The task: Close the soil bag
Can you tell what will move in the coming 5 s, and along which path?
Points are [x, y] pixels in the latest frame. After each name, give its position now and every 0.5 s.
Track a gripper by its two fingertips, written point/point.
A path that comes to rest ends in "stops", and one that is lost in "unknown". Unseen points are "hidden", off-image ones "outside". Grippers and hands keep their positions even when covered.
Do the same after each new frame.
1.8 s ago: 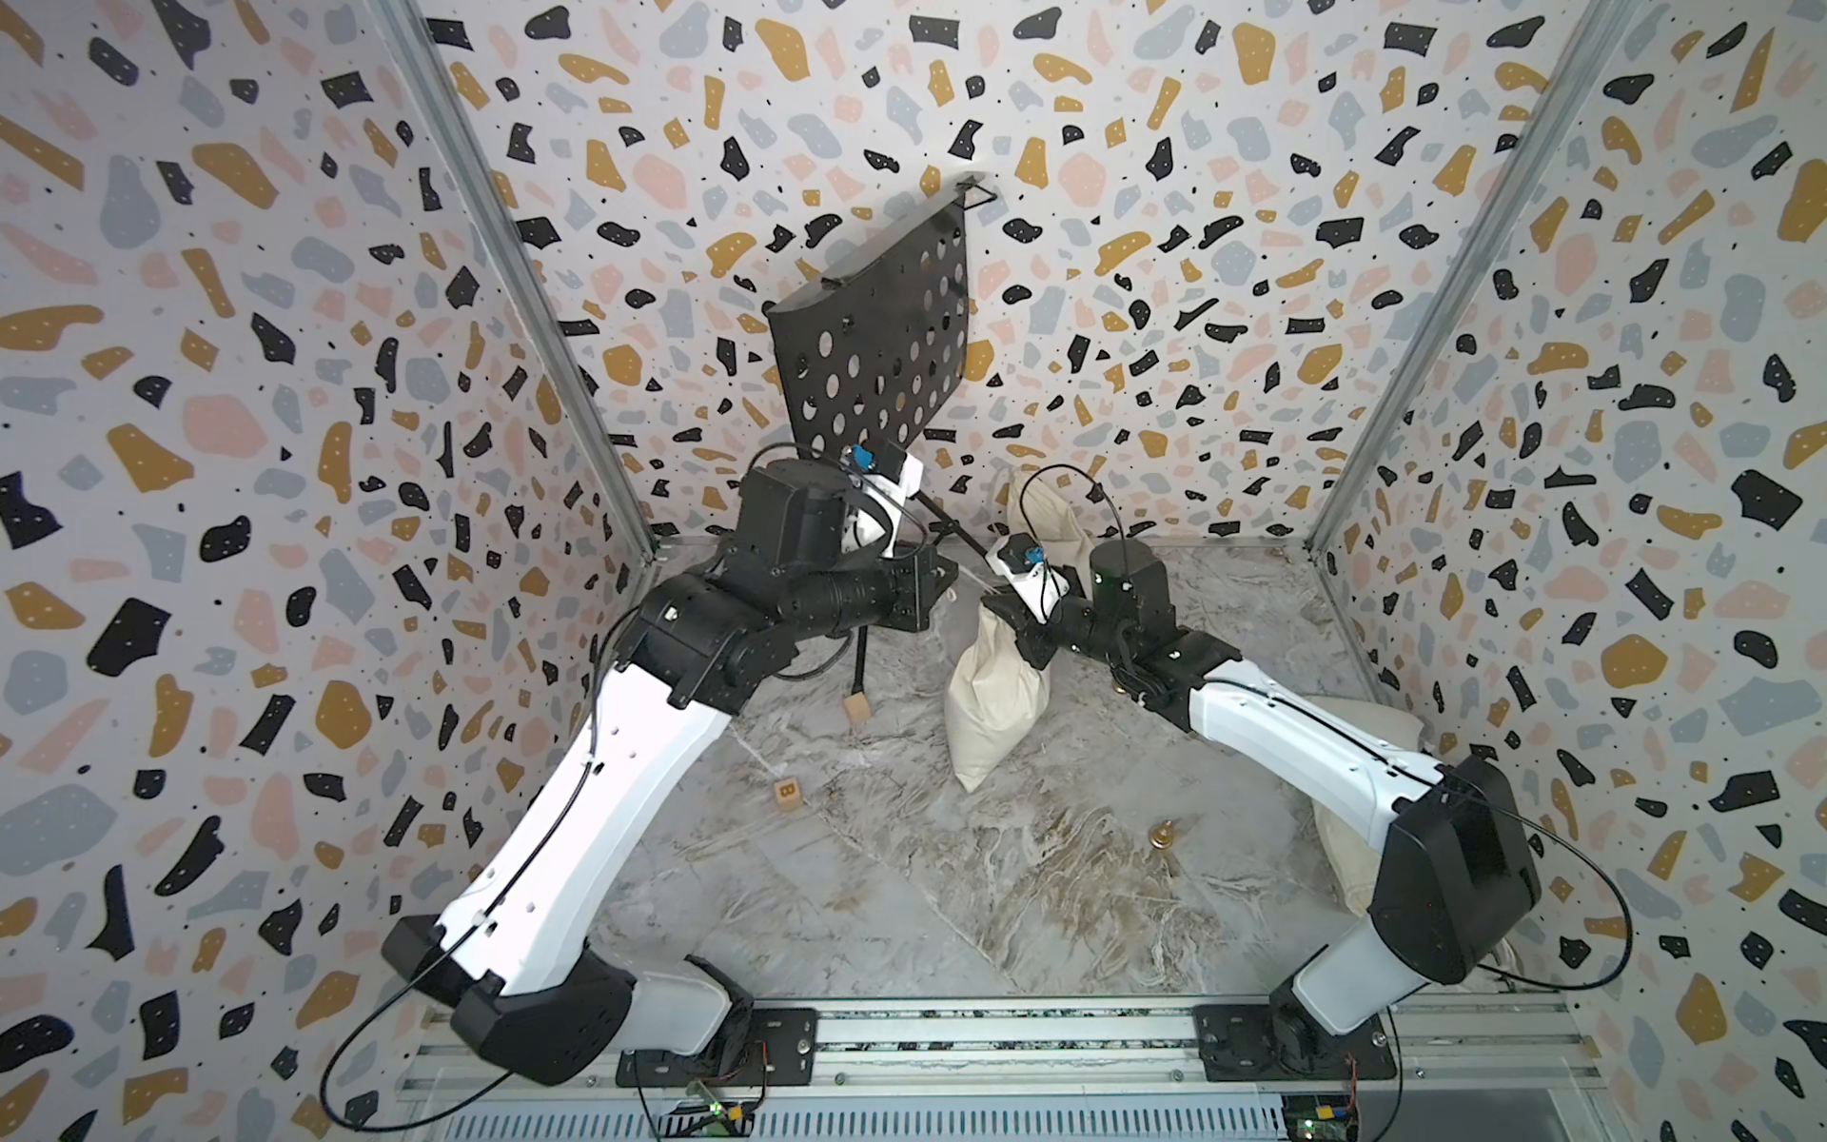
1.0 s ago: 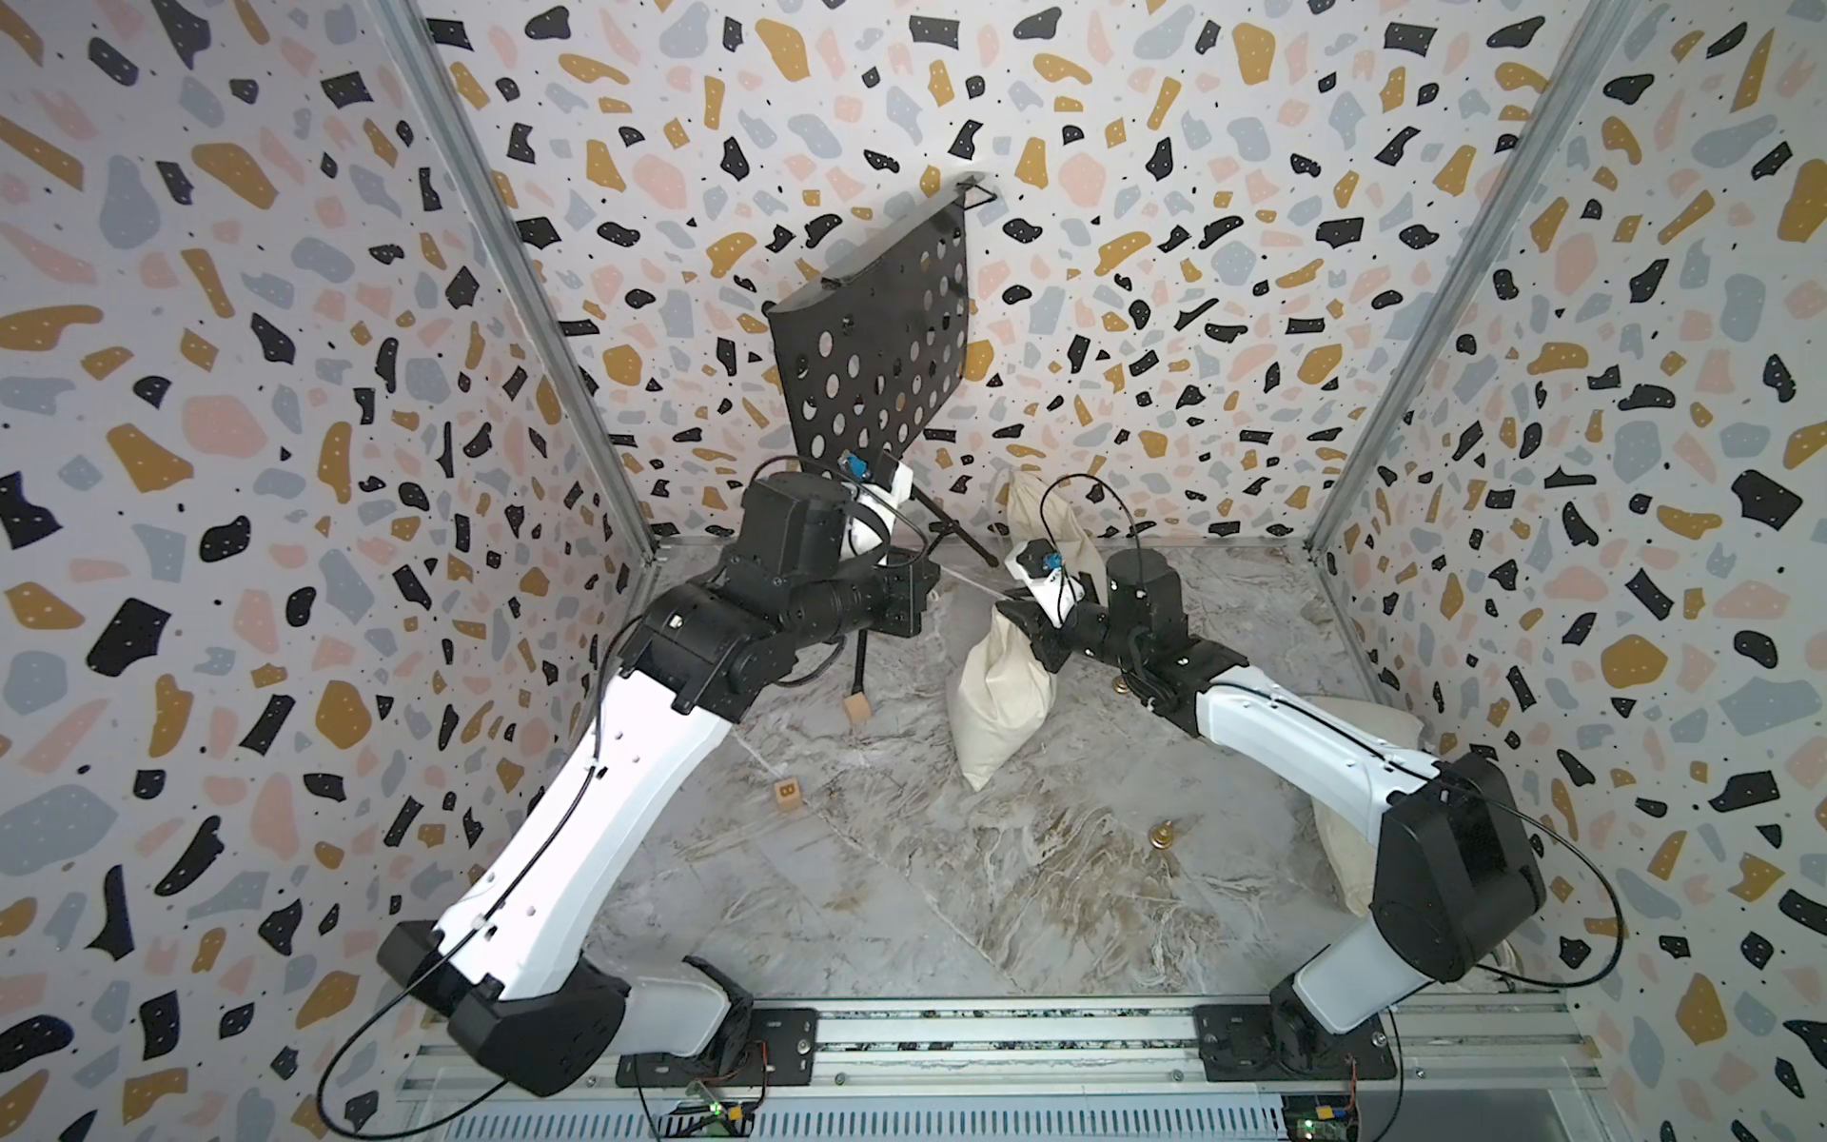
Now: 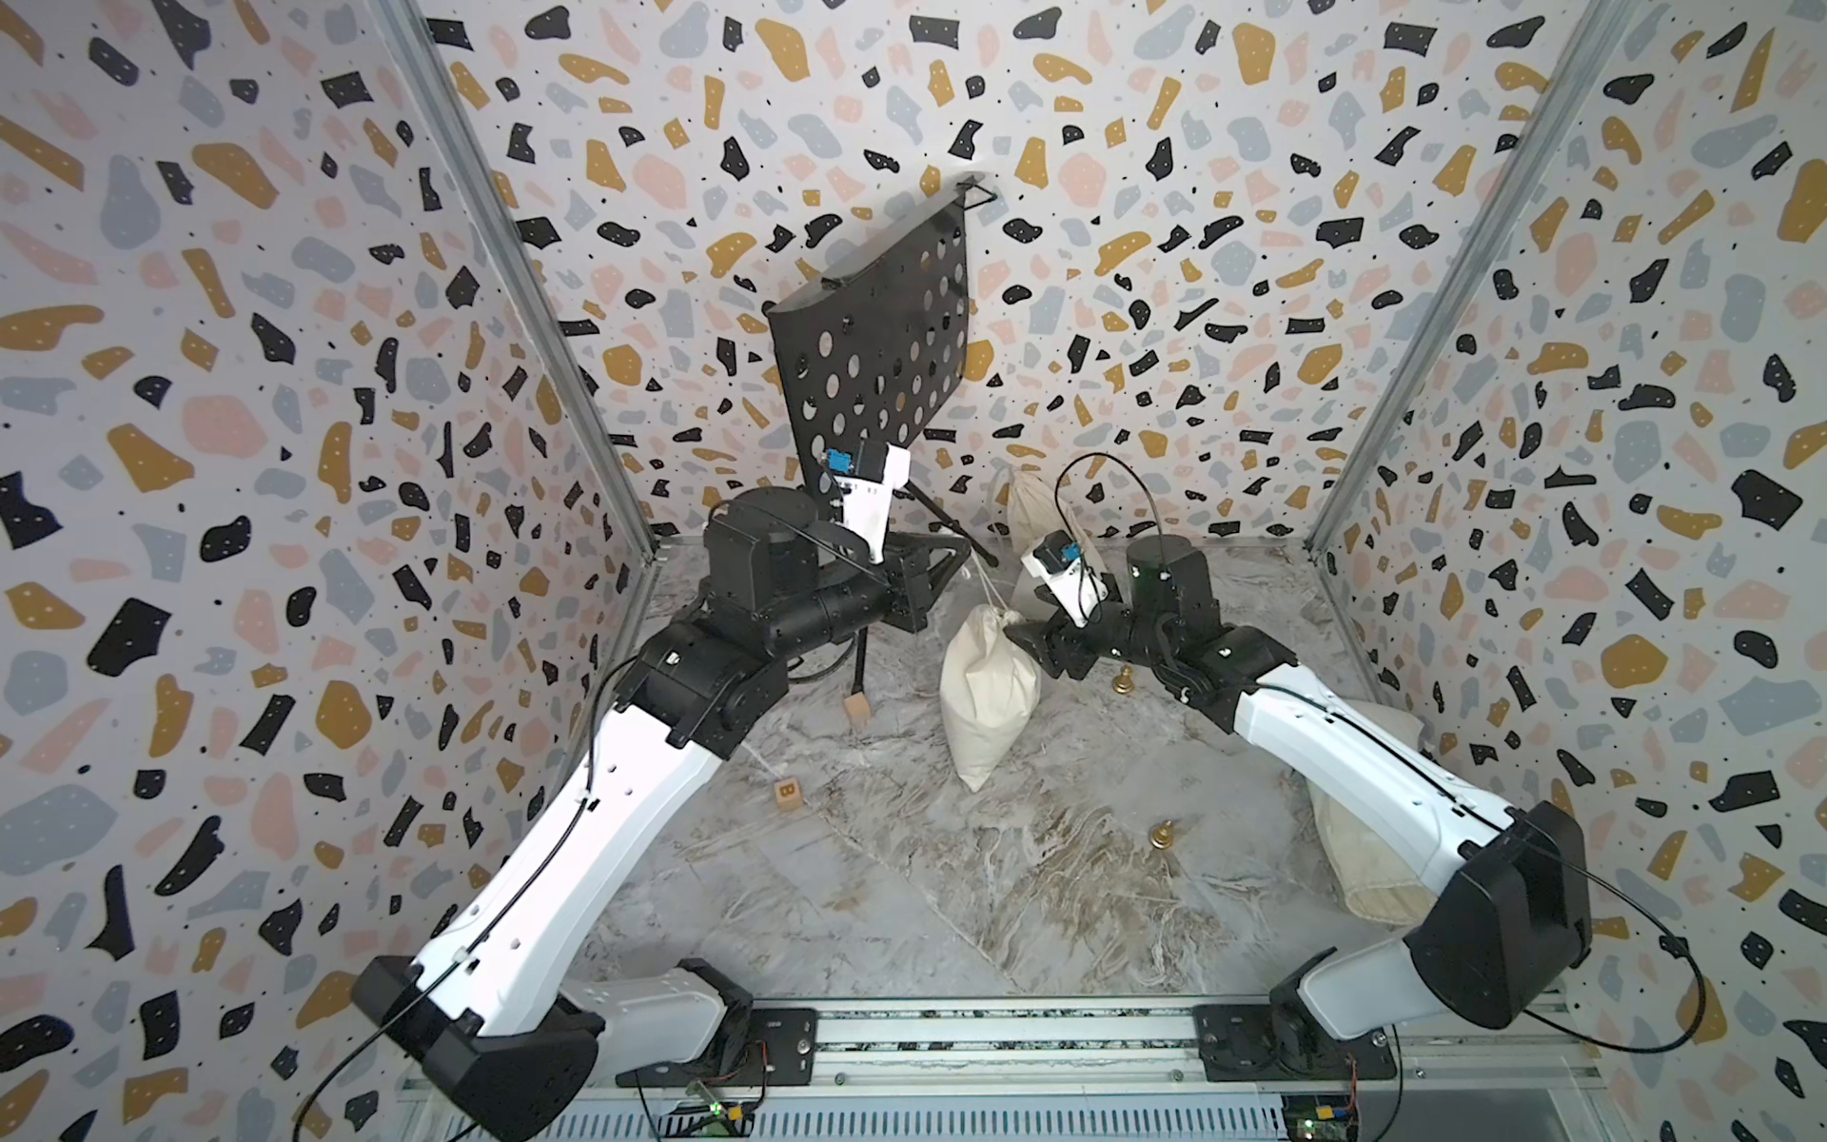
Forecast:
cream drawstring soil bag: [988, 694] [988, 694] [988, 694] [993, 654] [1010, 668] [991, 645] [975, 632] [988, 657] [998, 672] stops
robot's left gripper: [966, 546]/[966, 546] [968, 548]/[968, 548] [953, 553]/[953, 553] [919, 510]/[919, 510] [905, 547]/[905, 547] [888, 552]/[888, 552] [887, 582]/[887, 582] [913, 674]/[913, 674] [909, 689]/[932, 690] [833, 646]/[889, 649] [828, 652]/[884, 655]
robot's right gripper: [999, 629]/[1030, 592] [976, 628]/[1002, 591] [974, 600]/[978, 595] [1004, 556]/[1008, 552] [997, 576]/[1001, 571] [976, 535]/[980, 531] [962, 523]/[981, 511] [1024, 638]/[1078, 610] [1204, 728]/[1290, 734] [1383, 798]/[1476, 859] [1363, 844]/[1424, 904]

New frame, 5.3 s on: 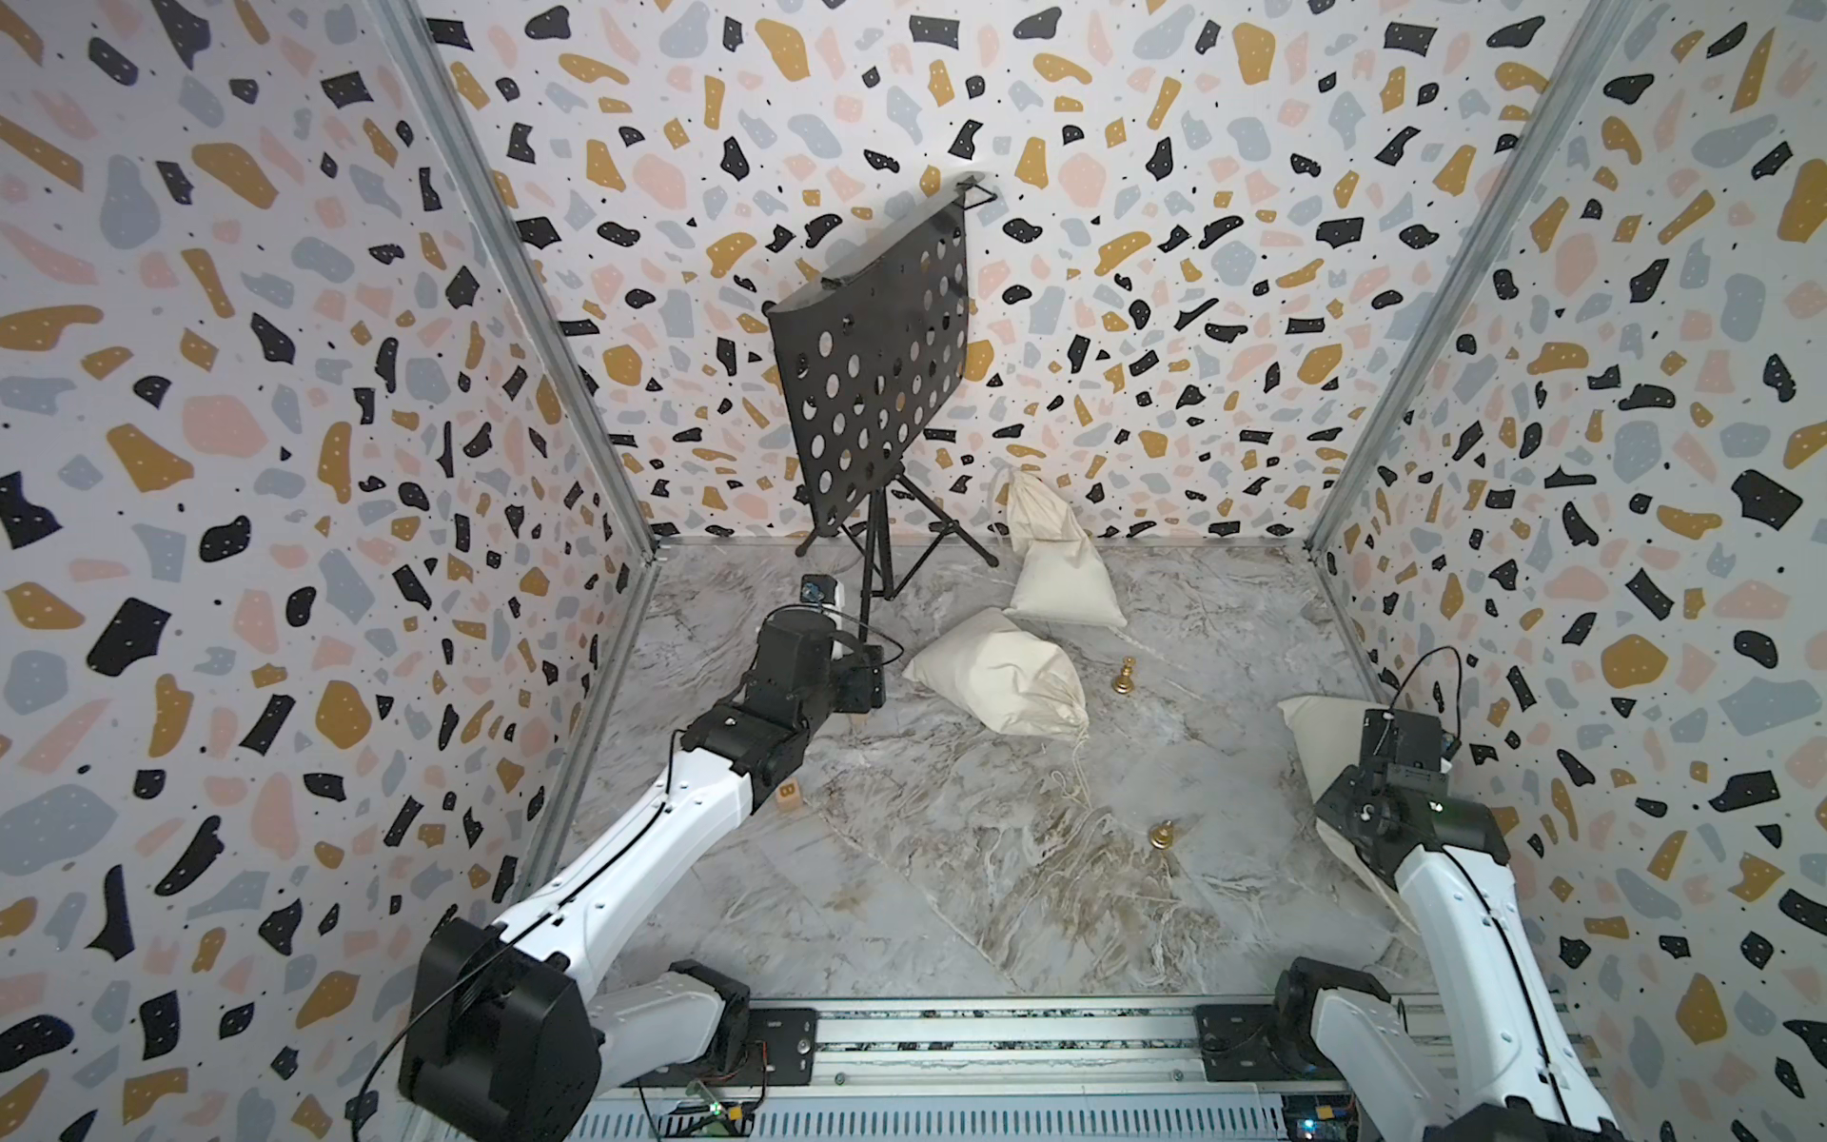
cream drawstring soil bag: [1370, 802] [1330, 711] [1177, 682] [1044, 690] [980, 721] [974, 710] [969, 708] [956, 692] stops
robot's left gripper: [823, 651]/[880, 654] [836, 653]/[891, 655] [855, 636]/[914, 645] [810, 645]/[875, 662] [872, 691]/[925, 713] [905, 675]/[954, 693] [936, 681]/[947, 682] [918, 670]/[919, 670] [910, 671]/[910, 671] [909, 669]/[909, 669] [885, 638]/[893, 639]
robot's right gripper: [1357, 814]/[1358, 815] [1350, 614]/[1351, 614] [1194, 544]/[1195, 544] [1016, 600]/[1017, 600] [936, 638]/[936, 637] [916, 622]/[916, 622] [912, 620]/[913, 619] [1011, 626]/[1047, 602] [1011, 702]/[1045, 677] [1007, 682]/[1013, 678] [1007, 617]/[1007, 616]

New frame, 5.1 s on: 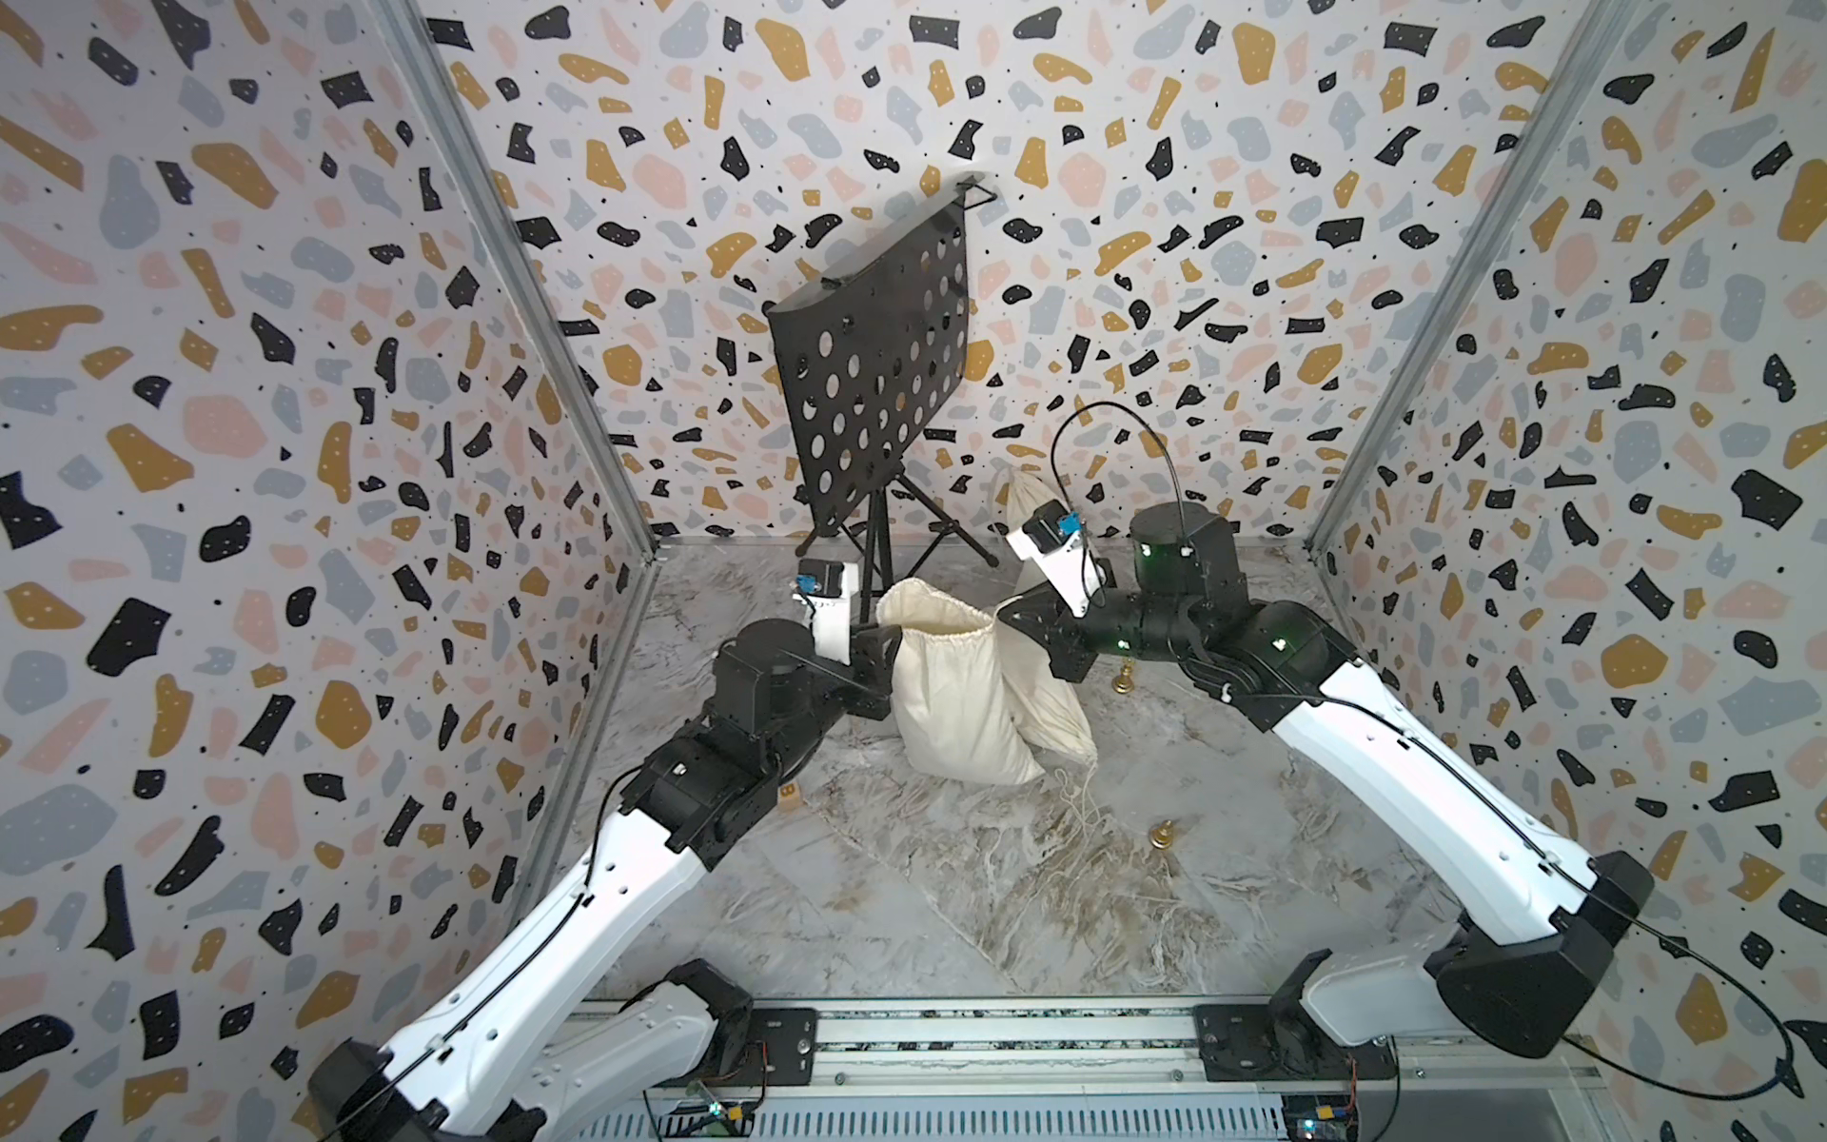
cream drawstring soil bag: [956, 691] [964, 700] [971, 710] [979, 719] [879, 699] [836, 739] [854, 732] [880, 731] [912, 719] [902, 679] [882, 708]
wooden block with orange marking: [788, 794] hidden hidden hidden hidden hidden hidden hidden [796, 856] stops
robot's left gripper: [880, 628]/[901, 632] [950, 610]/[992, 641] [974, 609]/[997, 626] [951, 604]/[969, 612] [862, 635]/[873, 638] [864, 662]/[912, 685] [925, 650]/[950, 670] [918, 637]/[925, 641] [937, 633]/[948, 639] [887, 646]/[895, 649] [850, 676]/[895, 693]
robot's right gripper: [996, 611]/[997, 610] [982, 618]/[983, 617] [985, 617]/[986, 616] [1066, 624]/[1066, 622] [1077, 635]/[1078, 634] [1004, 609]/[1004, 608] [1003, 610]/[1003, 609] [1072, 604]/[1073, 603] [1174, 600]/[1175, 599] [1196, 617]/[1197, 617] [1091, 618]/[1092, 617]

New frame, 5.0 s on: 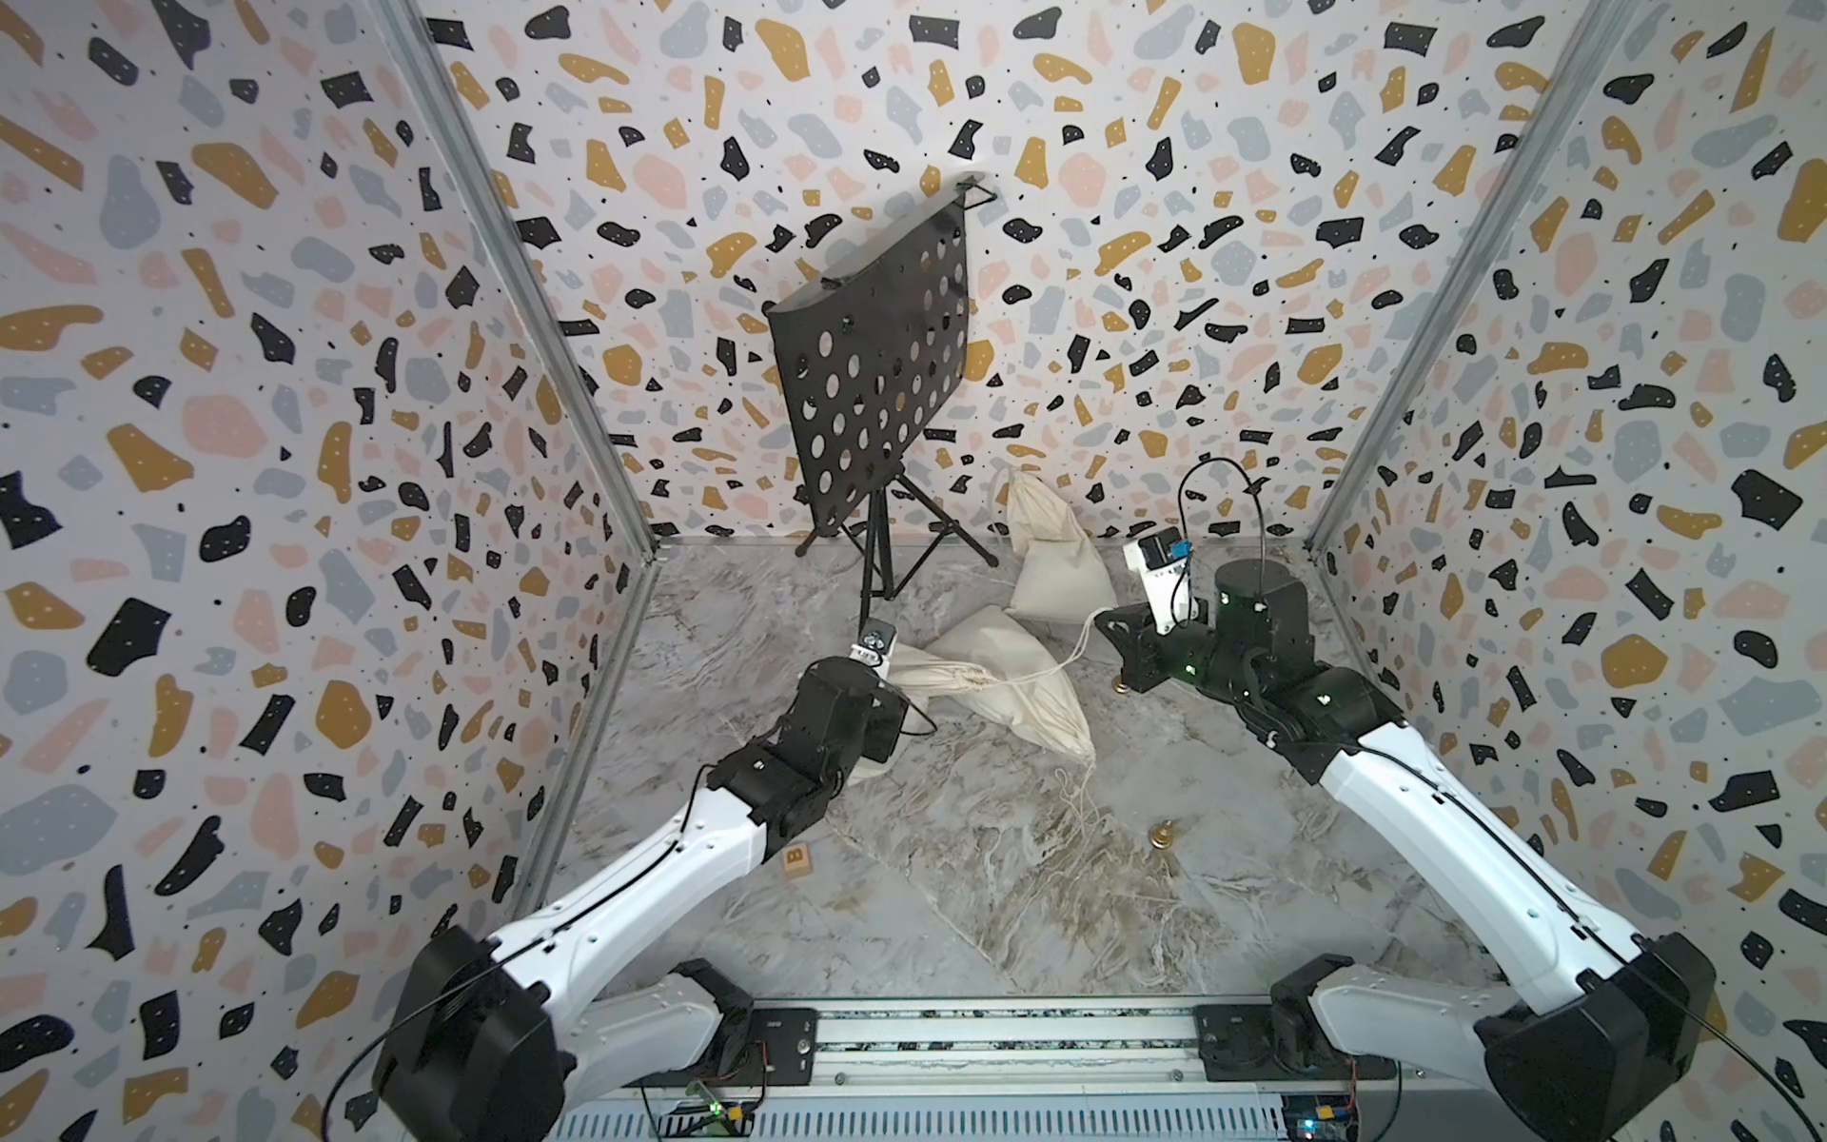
cream drawstring soil bag: [882, 708] [985, 751] [985, 757] [979, 754] [967, 745] [956, 736] [952, 731] [929, 731] [959, 729] [977, 742] [976, 742]
robot's left gripper: [850, 676]/[895, 693] [961, 690]/[1005, 736] [1071, 686]/[1106, 731] [1102, 698]/[1104, 700] [1052, 686]/[1054, 687] [1050, 687]/[1057, 693] [962, 710]/[974, 718] [888, 689]/[906, 694] [901, 703]/[948, 731] [1001, 692]/[1042, 732] [1073, 667]/[1108, 707]
robot's right gripper: [1091, 618]/[1092, 617] [1096, 613]/[1097, 612] [1112, 613]/[1113, 612] [1140, 613]/[1140, 612] [1184, 635]/[1185, 635] [1207, 651]/[1209, 651] [1239, 640]/[1241, 640] [1175, 626]/[1176, 626] [1124, 616]/[1125, 615] [1151, 608]/[1152, 608] [1188, 607]/[1188, 607]

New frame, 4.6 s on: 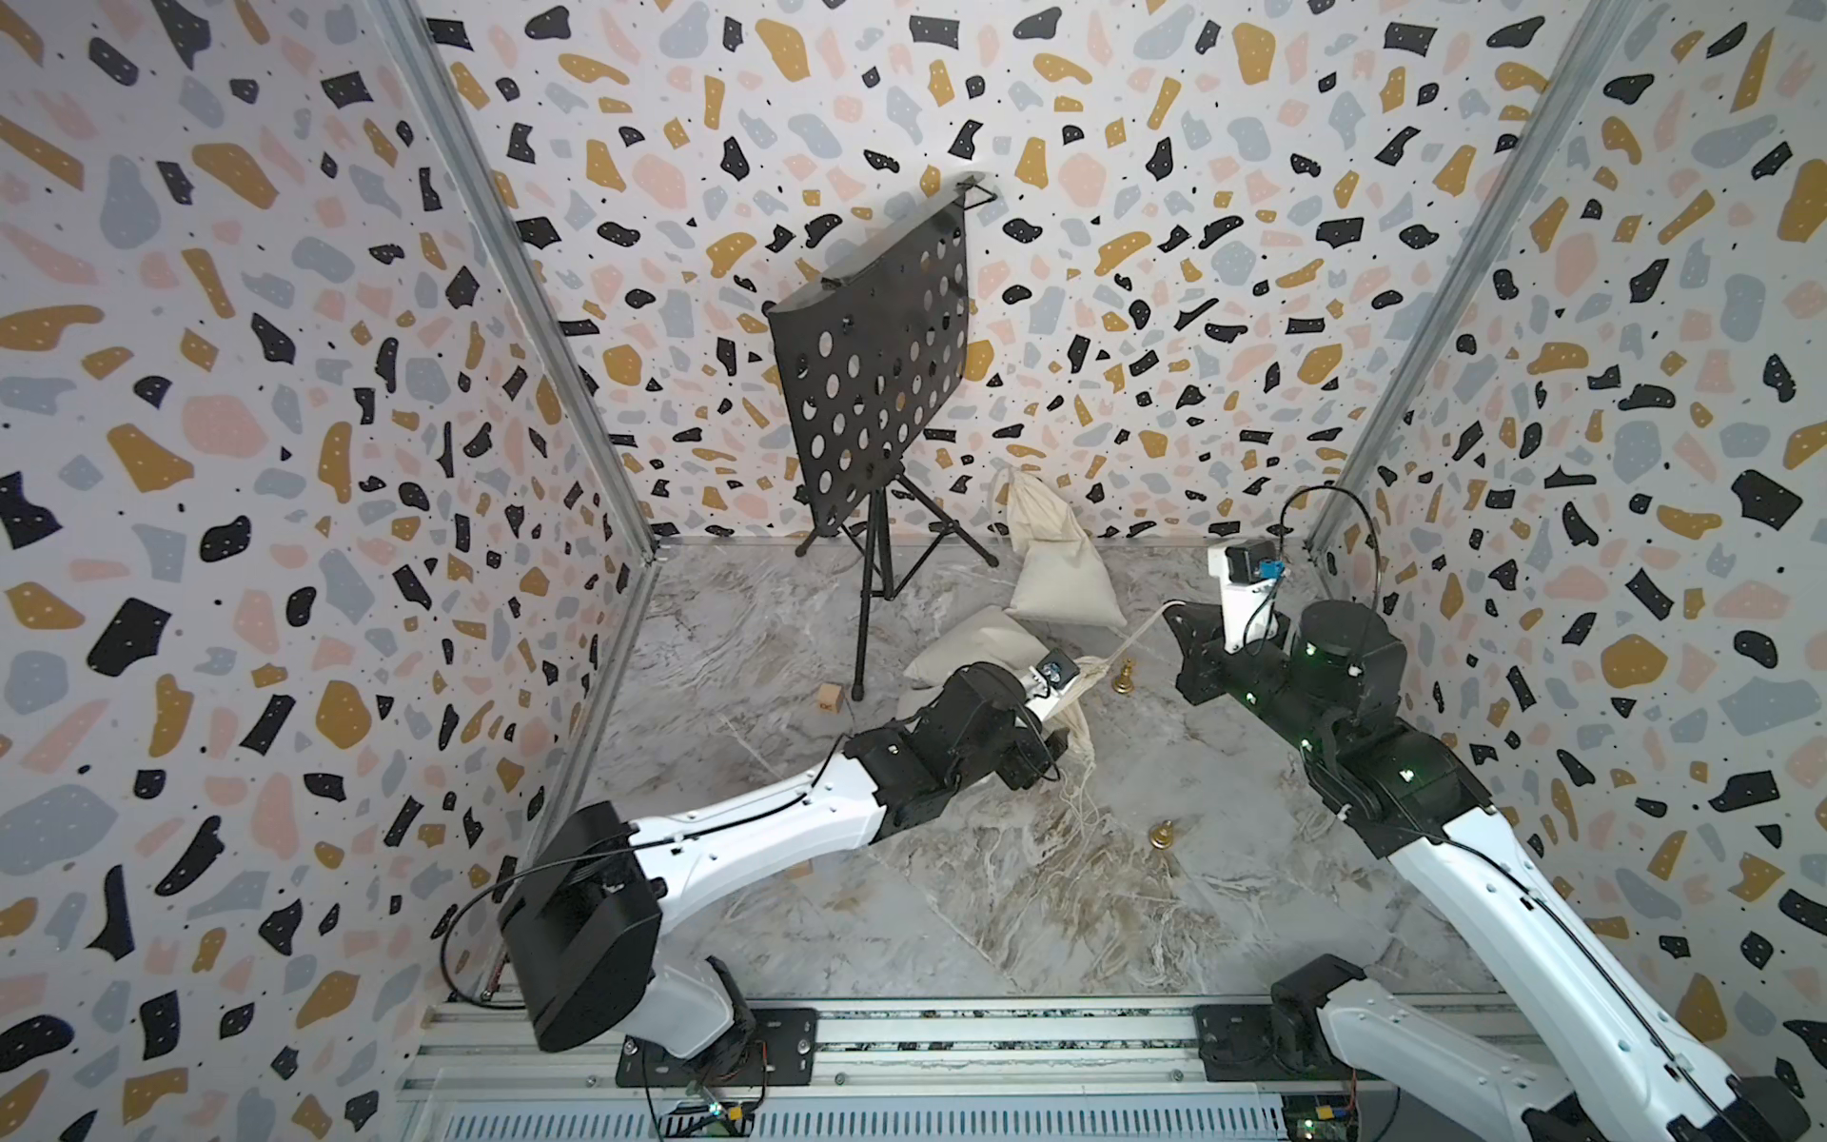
cream drawstring soil bag: [979, 745] [977, 742] [979, 742] [993, 739] [993, 748] [959, 743] [924, 738] [908, 734] [954, 737] stops
robot's left gripper: [1024, 689]/[1063, 731] [1077, 662]/[1112, 702] [1055, 672]/[1091, 717] [1089, 608]/[1123, 647] [1098, 650]/[1099, 653] [1061, 662]/[1070, 672] [960, 696]/[978, 709] [829, 691]/[884, 708] [795, 678]/[871, 693] [702, 703]/[780, 692] [734, 721]/[805, 722]
robot's right gripper: [1161, 608]/[1162, 607] [1189, 609]/[1190, 608] [1192, 610]/[1193, 610] [1191, 611]/[1192, 610] [1207, 623]/[1208, 622] [1231, 649]/[1232, 648] [1225, 644]/[1226, 644] [1123, 693]/[1134, 690] [1223, 682]/[1300, 700] [1234, 722]/[1308, 740] [1203, 693]/[1274, 697]

